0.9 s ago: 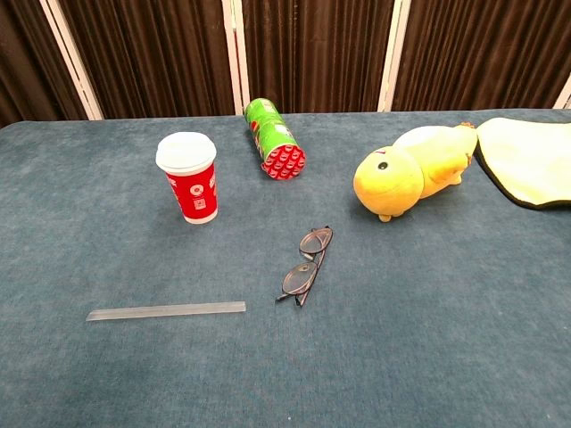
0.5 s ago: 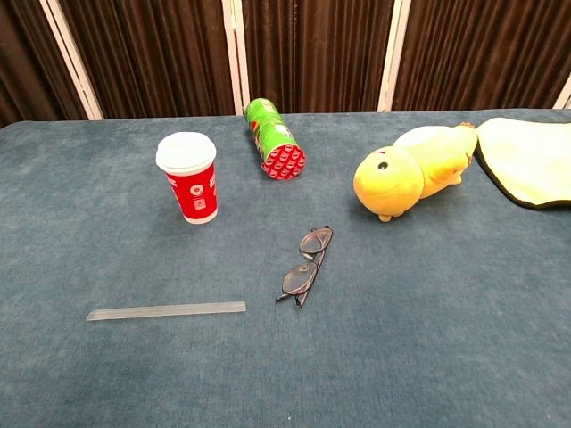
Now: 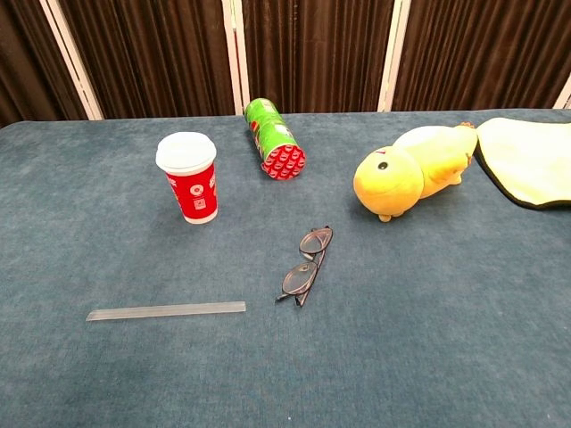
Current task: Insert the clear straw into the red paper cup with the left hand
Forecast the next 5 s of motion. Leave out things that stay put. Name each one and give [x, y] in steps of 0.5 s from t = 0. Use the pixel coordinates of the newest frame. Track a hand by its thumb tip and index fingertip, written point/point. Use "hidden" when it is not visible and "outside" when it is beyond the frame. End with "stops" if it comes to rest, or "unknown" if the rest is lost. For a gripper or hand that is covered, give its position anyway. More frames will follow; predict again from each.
clear plastic straw: [166, 310] [166, 310] [166, 310] [166, 310] [168, 310] [171, 307] [165, 296] [151, 254] [163, 188] [176, 113] [167, 64]
left robot hand: outside outside [49, 294]/[67, 257] [135, 310]/[150, 281] [169, 316]/[182, 292] [179, 318]/[190, 299] [177, 308]/[184, 295] [164, 264]/[170, 253] [169, 195]/[174, 183] [181, 122]/[181, 108] [174, 71]/[172, 58]

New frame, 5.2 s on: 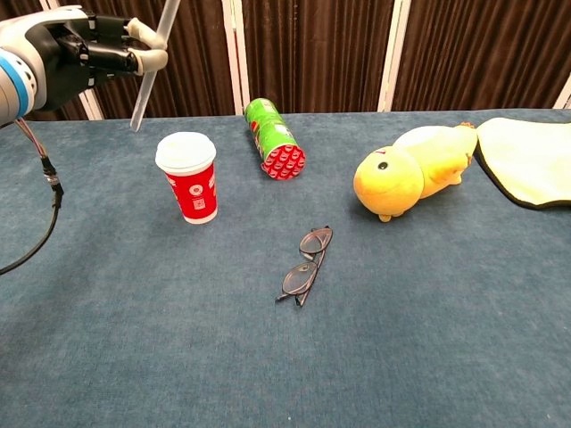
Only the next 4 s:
clear plastic straw: [157, 53] [154, 51] [163, 62] [173, 71] [177, 76] [177, 92] [175, 124] [172, 151] [173, 152]
left robot hand: [165, 58]/[163, 45] [162, 52]/[160, 40] [170, 64]/[168, 53] [180, 74]/[178, 63] [183, 80]/[181, 69] [183, 93]/[182, 81] [177, 100]/[180, 85] [140, 113]/[149, 83] [95, 139]/[110, 91]

